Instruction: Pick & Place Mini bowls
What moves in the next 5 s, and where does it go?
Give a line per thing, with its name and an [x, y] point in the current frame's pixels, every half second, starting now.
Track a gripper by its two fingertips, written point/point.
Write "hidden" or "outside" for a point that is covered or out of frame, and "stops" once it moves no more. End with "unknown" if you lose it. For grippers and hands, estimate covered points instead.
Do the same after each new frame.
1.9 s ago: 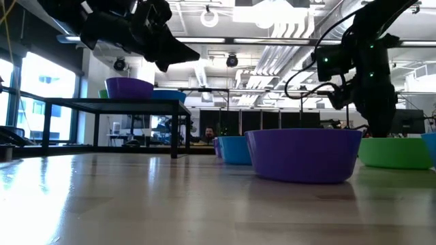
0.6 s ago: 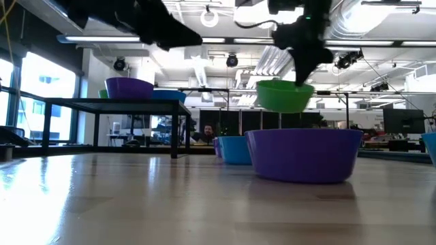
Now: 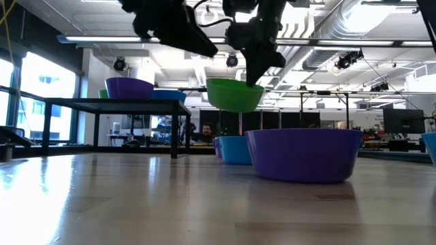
green bowl: [235, 95] [232, 88] [228, 88] [221, 87] [205, 90] [190, 75] [168, 51] [136, 58] [116, 69] [108, 75] [120, 84]
robot's left gripper: [215, 55]/[213, 58] [220, 69]/[218, 75] [211, 79]/[206, 86] [199, 88]/[196, 91] [192, 93]/[192, 94] [182, 77]/[182, 77] [168, 37]/[168, 37] [142, 55]/[142, 55] [116, 64]/[116, 64] [120, 68]/[120, 68] [131, 81]/[132, 81]
robot's right gripper: [250, 87]/[250, 87] [247, 82]/[247, 82] [244, 79]/[244, 79] [238, 71]/[238, 71] [239, 58]/[240, 62] [270, 17]/[270, 18] [288, 39]/[287, 39] [287, 44]/[287, 45] [293, 43]/[293, 43] [311, 26]/[311, 26] [306, 24]/[306, 24]

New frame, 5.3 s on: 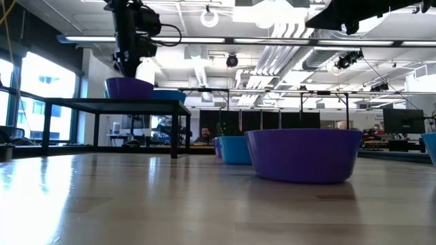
robot's left gripper: [131, 84]/[131, 84] [123, 84]/[125, 84] [124, 79]/[124, 79] [140, 61]/[140, 61] [160, 54]/[160, 54] [166, 53]/[166, 53] [166, 62]/[166, 62] [167, 69]/[167, 69] stops
robot's right gripper: [305, 25]/[305, 25] [305, 25]/[305, 25] [305, 26]/[305, 26] [301, 35]/[301, 35] [291, 54]/[291, 54] [288, 101]/[291, 105] [292, 123]/[297, 124] [311, 136]/[315, 134] [325, 134]/[336, 133] [328, 146]/[338, 147] [326, 146]/[327, 146]

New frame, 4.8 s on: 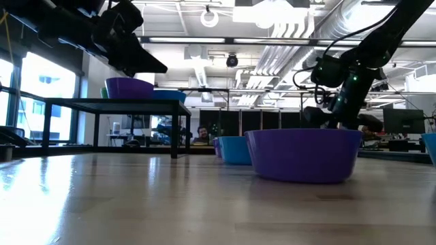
blue bowl: hidden hidden [262, 99] [229, 95] [223, 85] [213, 82] [206, 78] [190, 68] [174, 62] [166, 67] [166, 81]
robot's left gripper: [167, 69]/[167, 69] [165, 66]/[165, 66] [184, 63]/[183, 61] [201, 76]/[198, 77] [205, 72]/[202, 75] [197, 77]/[193, 81] [189, 81]/[188, 81] [180, 70]/[180, 70] [177, 48]/[177, 48] [170, 71]/[170, 71] [171, 85]/[171, 85]
robot's right gripper: [328, 147]/[332, 147] [311, 134]/[311, 134] [274, 96]/[274, 96] [243, 91]/[243, 91] [236, 84]/[236, 84] [226, 76]/[226, 76] [220, 64]/[222, 66] [255, 63]/[257, 63] [268, 83]/[268, 83] [274, 90]/[274, 90] [274, 90]/[274, 90]

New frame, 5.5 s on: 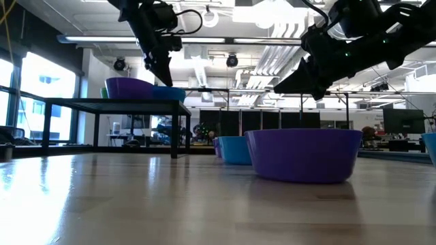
robot's left gripper: [170, 85]/[171, 85] [169, 82]/[170, 82] [172, 72]/[173, 71] [195, 58]/[195, 58] [198, 54]/[198, 54] [190, 62]/[190, 62] [189, 61]/[189, 61] [187, 63]/[187, 63] [184, 64]/[184, 64] [153, 72]/[153, 72] [64, 86]/[52, 79]
robot's right gripper: [274, 90]/[274, 90] [274, 90]/[274, 90] [274, 90]/[274, 90] [274, 91]/[274, 91] [274, 89]/[274, 89] [268, 78]/[268, 78] [266, 72]/[266, 73] [267, 71]/[268, 74] [269, 75]/[269, 78] [267, 71]/[267, 74] [267, 58]/[266, 62]

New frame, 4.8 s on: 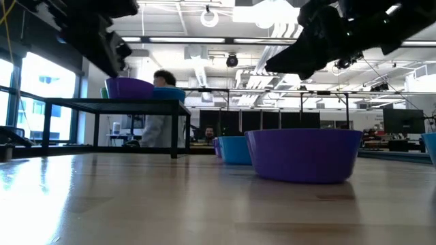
purple bowl: hidden hidden hidden [21, 139] [103, 141] [111, 142] [117, 144] [113, 147] [114, 145] [118, 109] [135, 49]
robot's left gripper: [116, 76]/[114, 75] outside outside [38, 120]/[37, 120] [116, 125]/[115, 125] [120, 113]/[119, 113] [109, 98]/[108, 98] [100, 127]/[92, 130] [112, 147]/[109, 150] [111, 116]/[111, 116] [143, 31]/[143, 31]
robot's right gripper: [267, 64]/[266, 68] [266, 51]/[264, 54] [266, 51]/[264, 53] [266, 50]/[264, 53] [267, 52]/[265, 55] [266, 48]/[264, 51] [267, 53]/[265, 56] [267, 54]/[265, 57] stops

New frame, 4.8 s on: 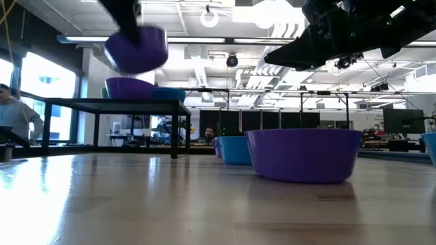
purple bowl: [137, 50] [131, 48] [134, 67] [130, 78] [127, 81] [127, 85] [131, 85] [139, 79] [131, 84] [128, 88] [129, 88]
purple bowl: [129, 90] [129, 90] [129, 90] [128, 90] [127, 90] [127, 90] [131, 87] [140, 83] [132, 87] [128, 90] [129, 90]
robot's left gripper: [140, 46]/[140, 46] [138, 46]/[138, 46] [138, 68]/[138, 68] [136, 75]/[136, 75] [129, 82]/[130, 82] [131, 73]/[132, 72] [133, 78]/[133, 78] [148, 54]/[148, 54] [130, 74]/[130, 74] [130, 75]/[131, 74] [166, 49]/[167, 48]
robot's right gripper: [268, 57]/[266, 59] [268, 57]/[266, 59] [268, 57]/[266, 60] [269, 61]/[267, 64] [269, 61]/[267, 64] [269, 61]/[267, 64] [270, 64]/[267, 66] [267, 66]/[267, 68] [267, 66]/[267, 69] [267, 66]/[267, 69] [264, 53]/[265, 56]

